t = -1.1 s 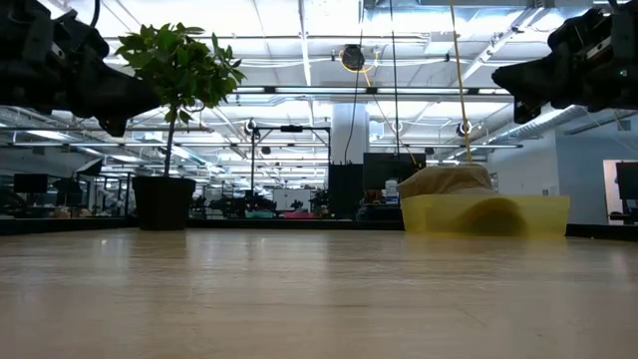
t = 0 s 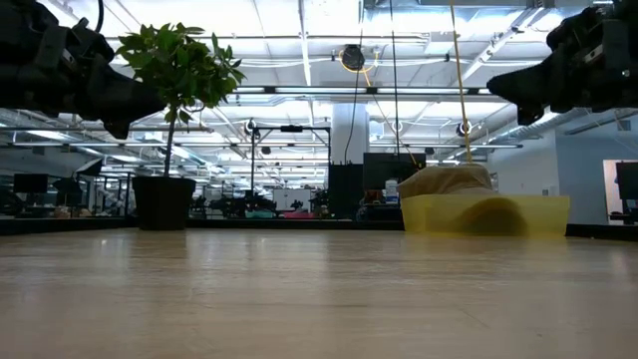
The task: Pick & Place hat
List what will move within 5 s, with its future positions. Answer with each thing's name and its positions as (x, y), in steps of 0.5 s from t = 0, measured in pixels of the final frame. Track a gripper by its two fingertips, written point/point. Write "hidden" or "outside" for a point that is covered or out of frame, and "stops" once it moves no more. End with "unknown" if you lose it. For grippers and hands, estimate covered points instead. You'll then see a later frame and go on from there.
left gripper: (165, 102)/(165, 106) (165, 110)/(165, 114) (165, 111)/(165, 115) (155, 95)/(154, 100) (157, 100)/(157, 105) stops
right gripper: (487, 83)/(487, 88) (489, 69)/(489, 74) (490, 102)/(490, 106) stops

